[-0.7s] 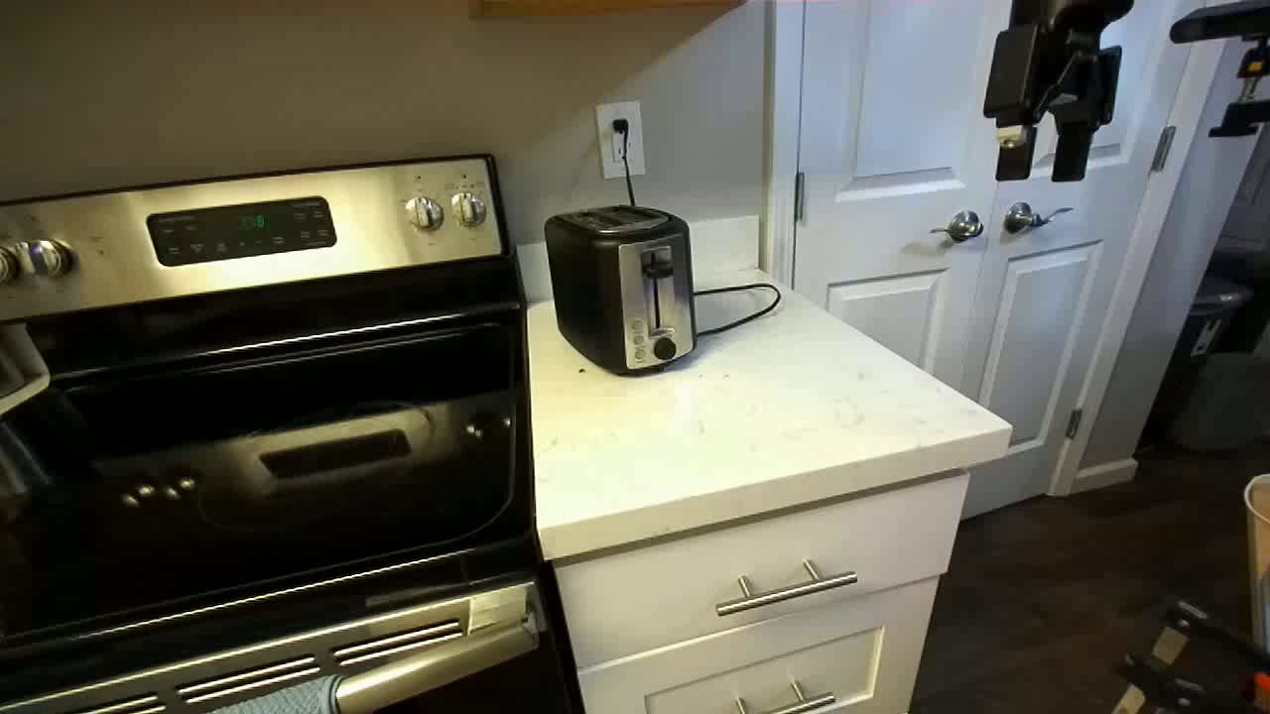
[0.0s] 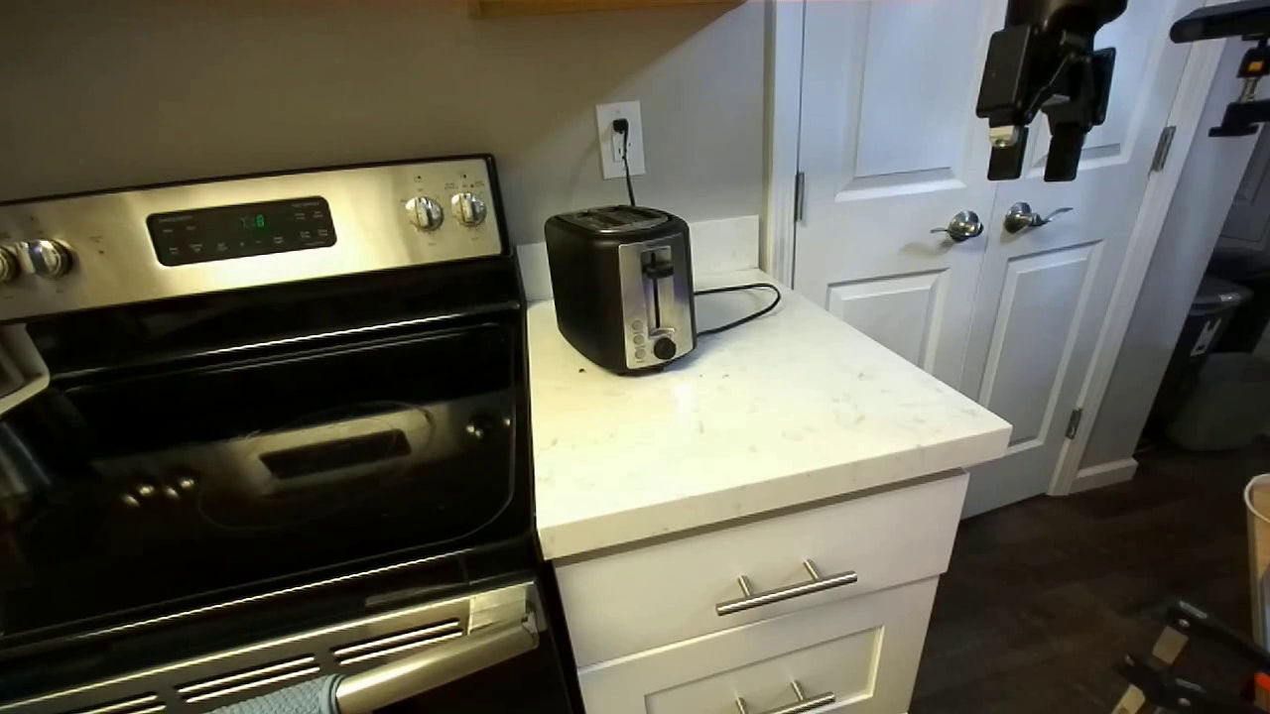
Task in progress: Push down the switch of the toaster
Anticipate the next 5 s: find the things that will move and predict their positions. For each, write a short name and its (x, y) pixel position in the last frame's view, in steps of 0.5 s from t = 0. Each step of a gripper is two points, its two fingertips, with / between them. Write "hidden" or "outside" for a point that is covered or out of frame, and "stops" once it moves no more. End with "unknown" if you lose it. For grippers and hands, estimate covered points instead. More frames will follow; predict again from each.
black robot gripper: (1002, 177)/(1060, 178) (920, 199)/(974, 201) (838, 221)/(888, 223) (762, 224)/(809, 227) (708, 201)/(755, 208) (686, 204)/(724, 213) (681, 215)/(703, 220) (677, 221)/(690, 224) (667, 240)/(675, 242) (653, 269)/(661, 271) (647, 276)/(655, 278)

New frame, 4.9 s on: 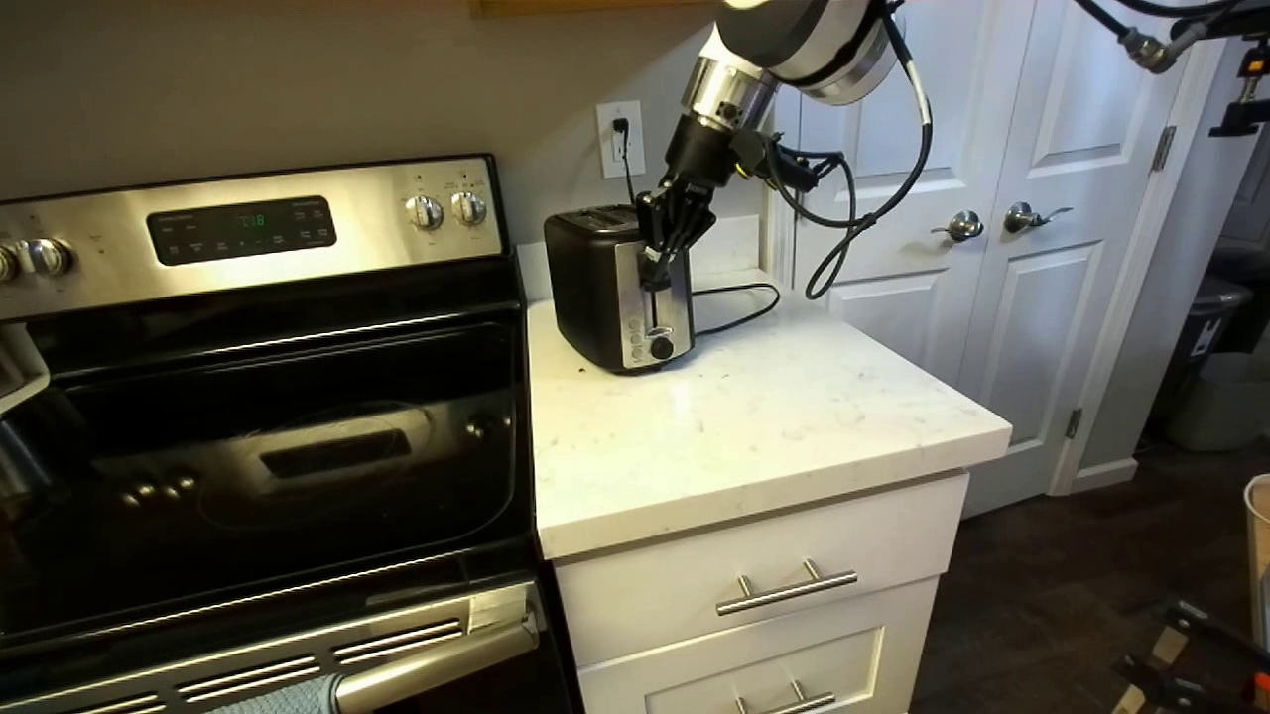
black toaster lever: (655, 282) (646, 283) (637, 285) (634, 288) (636, 293) (639, 299) (641, 304) (645, 314) (647, 325) stops
black robot gripper: (649, 276)/(657, 278) (641, 277)/(649, 279) (632, 277)/(640, 279) (629, 280)/(637, 282) (630, 285)/(638, 287) (632, 291)/(641, 292) (634, 296)/(643, 297) (638, 306)/(648, 306) (642, 317)/(652, 317) (641, 306)/(651, 306) (639, 282)/(649, 282)

